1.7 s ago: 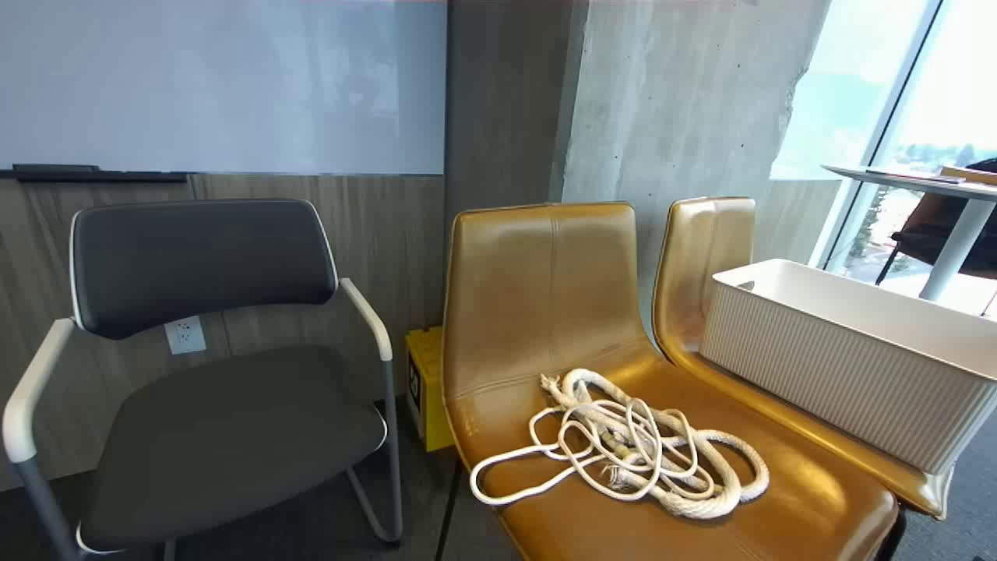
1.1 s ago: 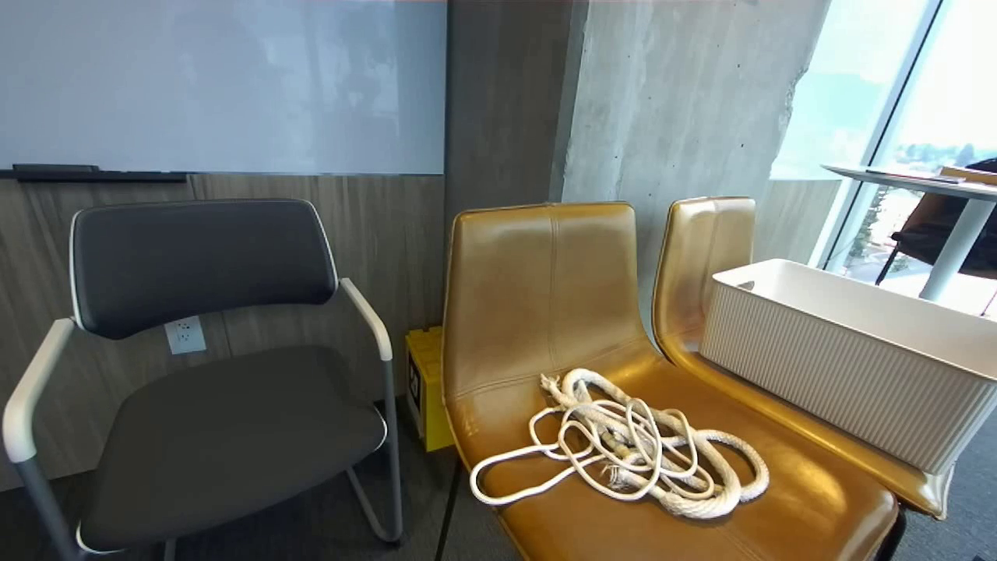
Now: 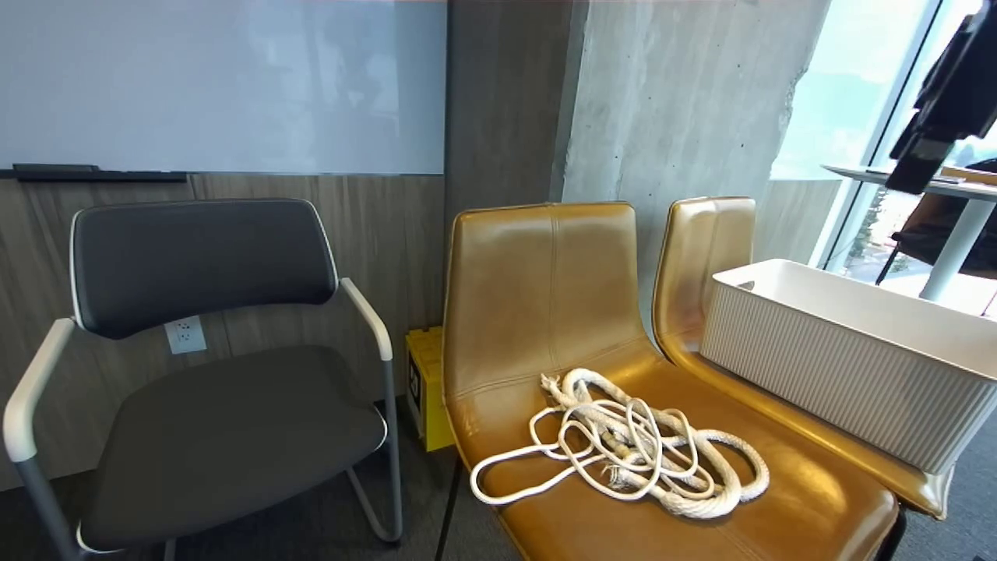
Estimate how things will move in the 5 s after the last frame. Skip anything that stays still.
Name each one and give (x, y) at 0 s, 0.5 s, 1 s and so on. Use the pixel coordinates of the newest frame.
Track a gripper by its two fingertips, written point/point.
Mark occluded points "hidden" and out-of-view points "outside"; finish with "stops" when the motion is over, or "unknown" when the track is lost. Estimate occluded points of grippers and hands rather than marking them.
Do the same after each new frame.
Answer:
thin white cord: (592, 447) (592, 447) (592, 447) (592, 447) (593, 450) (597, 453) (608, 450) (641, 410) (699, 321) (787, 211) (900, 132)
thick braided white rope: (657, 438) (657, 438) (657, 438) (657, 438) (657, 440) (659, 445) (666, 443) (675, 371) (739, 252) (870, 126) (963, 55)
thick twisted cream rope: (654, 452) (654, 452) (654, 452) (654, 452) (654, 454) (657, 459) (668, 463) (680, 440) (691, 413) (708, 423) (696, 457)
gripper: (903, 159)/(902, 188) (732, 231)/(712, 259) (666, 324)/(644, 357) (650, 387)/(631, 424) (643, 428)/(625, 468) (636, 463)/(626, 491) (646, 469)/(645, 471) (665, 379)/(665, 379) (727, 232)/(727, 232) (859, 82)/(859, 82) outside

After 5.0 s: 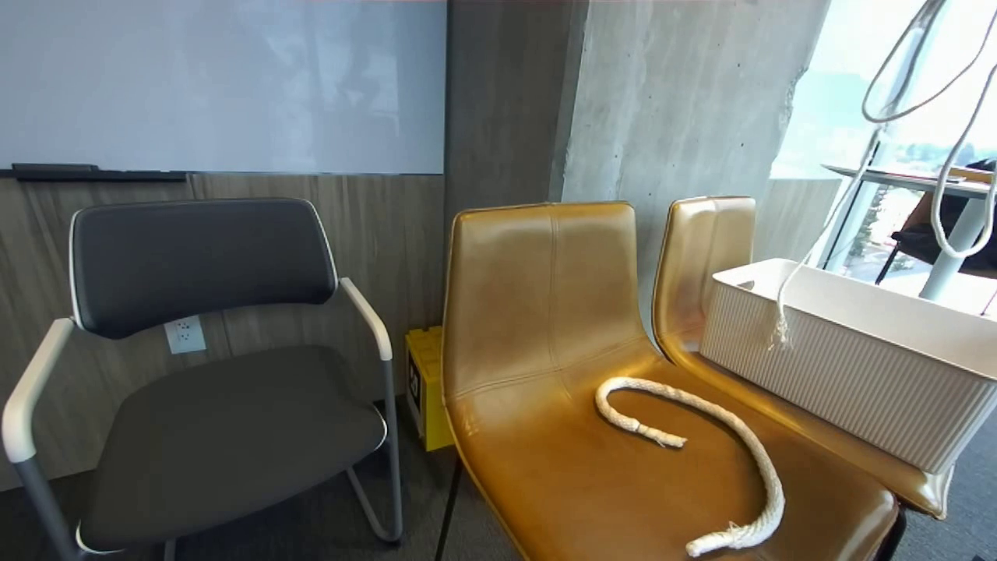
thin white cord: (900, 132) (988, 74) (955, 99) (914, 130) (872, 161) (868, 193) (864, 225) hidden hidden hidden hidden
thick braided white rope: (963, 55) (961, 230) (954, 199) (946, 154) (938, 109) (933, 150) (928, 191) hidden hidden hidden hidden
gripper: outside outside outside outside (942, 63)/(942, 63) (945, 121)/(945, 121) (928, 154)/(928, 154) (926, 164)/(927, 171) (915, 133)/(923, 149) (853, 202)/(872, 229) (811, 308)/(818, 352)

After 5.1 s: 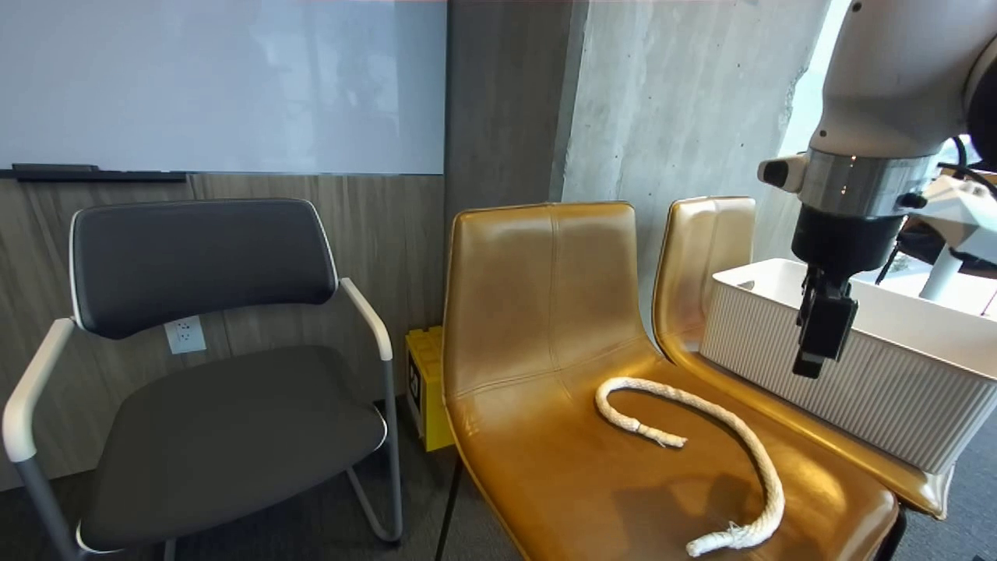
thick twisted cream rope: (696, 457) (696, 457) (696, 457) (696, 458) (696, 458) (698, 427) (772, 300) (868, 173) (922, 148) (911, 198) (881, 256)
gripper: (806, 326)/(805, 371) (790, 379)/(772, 420) (762, 409)/(739, 448) (748, 421)/(734, 445) (737, 437)/(735, 441) (736, 390)/(734, 395) (796, 228)/(794, 232) (910, 87)/(907, 91) (988, 38)/(984, 42) (949, 118)/(946, 121) (904, 215)/(902, 217)

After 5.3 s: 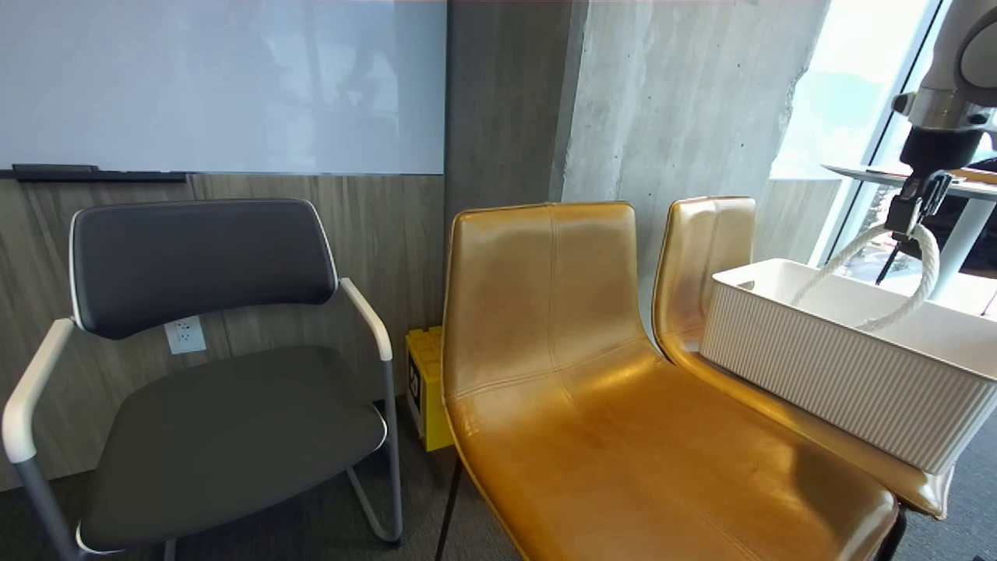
thick braided white rope: hidden hidden hidden hidden hidden hidden hidden hidden hidden (881, 318) (861, 234)
thick twisted cream rope: (869, 280) (846, 307) hidden hidden hidden hidden hidden hidden hidden hidden hidden
gripper: (902, 240)/(899, 243) (880, 273)/(875, 279) (902, 298)/(890, 317) (905, 307)/(891, 330) (870, 343)/(856, 368) (848, 369)/(832, 393) (846, 395)/(835, 412) (844, 398)/(841, 402) (856, 389)/(856, 389) (888, 313)/(888, 313) (884, 191)/(884, 191)

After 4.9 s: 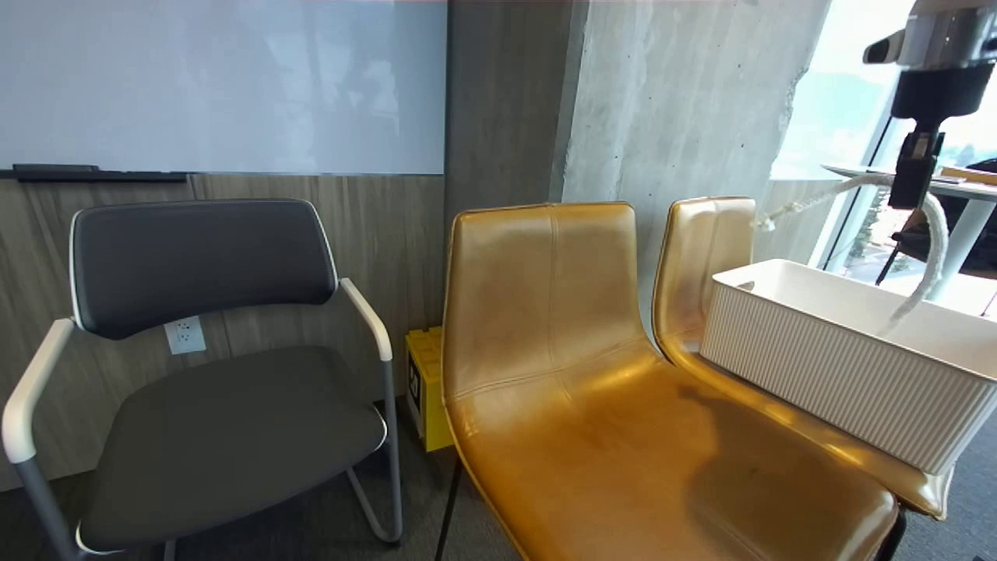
thick braided white rope: (879, 245) (814, 209) (785, 259) (742, 411) (738, 406) (737, 405) (737, 405) (738, 404) (739, 403) (740, 402) (729, 402)
gripper: (900, 220)/(900, 220) (813, 155)/(813, 155) (732, 166)/(732, 166) (671, 198)/(671, 198) (675, 214)/(676, 216) (729, 229)/(754, 247) (782, 286)/(840, 315) (826, 320)/(892, 351) (819, 298)/(885, 329) (812, 294)/(877, 326) (796, 309)/(856, 340)

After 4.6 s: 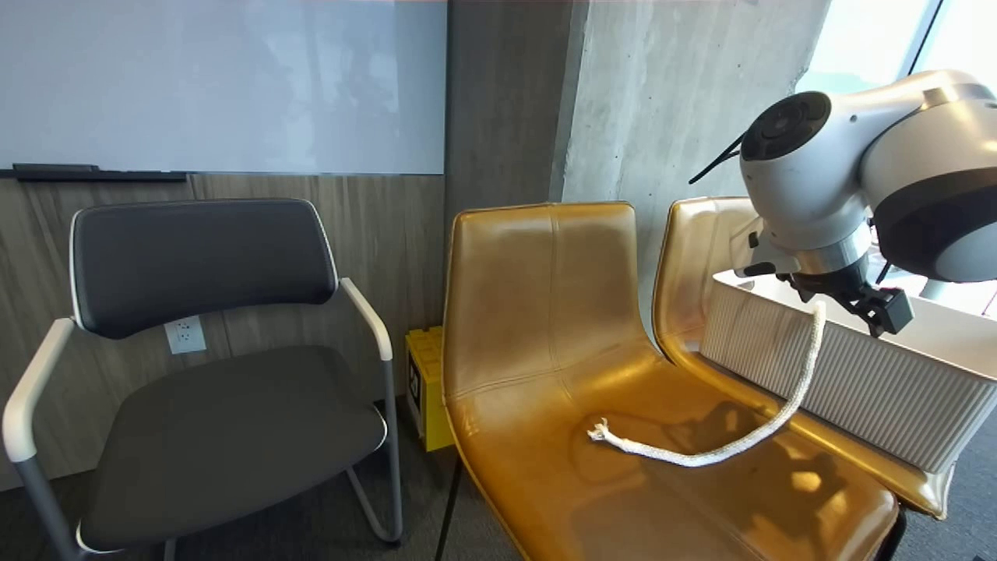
thick braided white rope: (740, 402) (726, 402) (712, 401) (687, 405) (626, 423) (639, 413) (658, 402) (672, 460) (678, 469) stops
gripper: (810, 296)/(875, 328) (797, 314)/(851, 343) (816, 321)/(835, 332) (775, 324)/(782, 329) (695, 364)/(703, 370) (709, 347)/(715, 353) (718, 322)/(724, 327) (689, 298)/(718, 325) (746, 223)/(782, 250) (843, 178)/(873, 197) (891, 181)/(918, 203)

